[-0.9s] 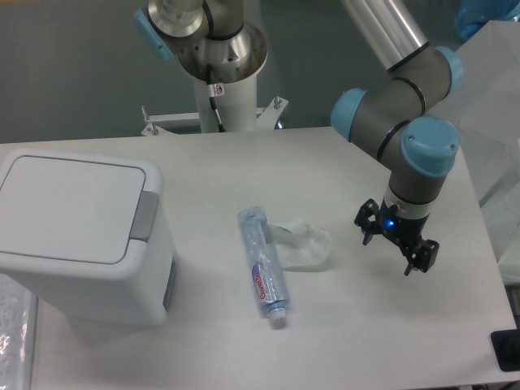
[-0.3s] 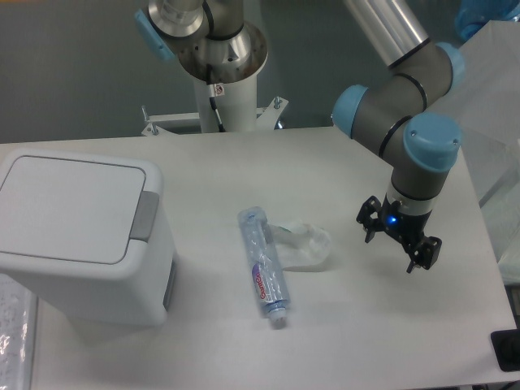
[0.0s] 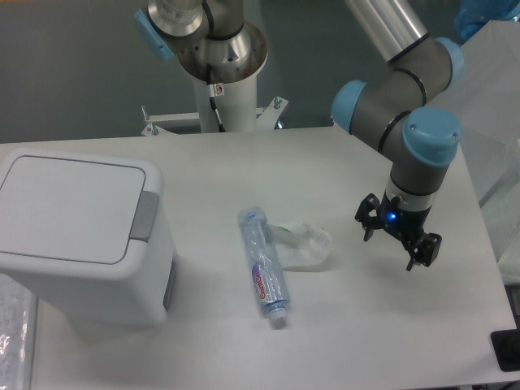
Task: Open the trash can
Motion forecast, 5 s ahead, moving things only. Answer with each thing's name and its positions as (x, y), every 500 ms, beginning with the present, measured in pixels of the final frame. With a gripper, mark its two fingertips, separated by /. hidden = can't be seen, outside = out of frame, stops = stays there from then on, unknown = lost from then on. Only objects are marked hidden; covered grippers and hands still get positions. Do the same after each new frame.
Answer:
white trash can lid: (70, 209) (70, 209) (70, 209) (70, 209) (70, 209) (70, 209) (58, 202) (30, 187) (8, 175) stops
gripper: (409, 266)/(370, 239) (409, 267)/(360, 251) (367, 279)/(310, 269) (296, 273)/(233, 260) (241, 238)/(180, 219) (205, 239)/(146, 218) (206, 246)/(148, 226) (207, 247)/(149, 227) (232, 252)/(173, 232) (333, 255)/(278, 234) (411, 255)/(363, 233)

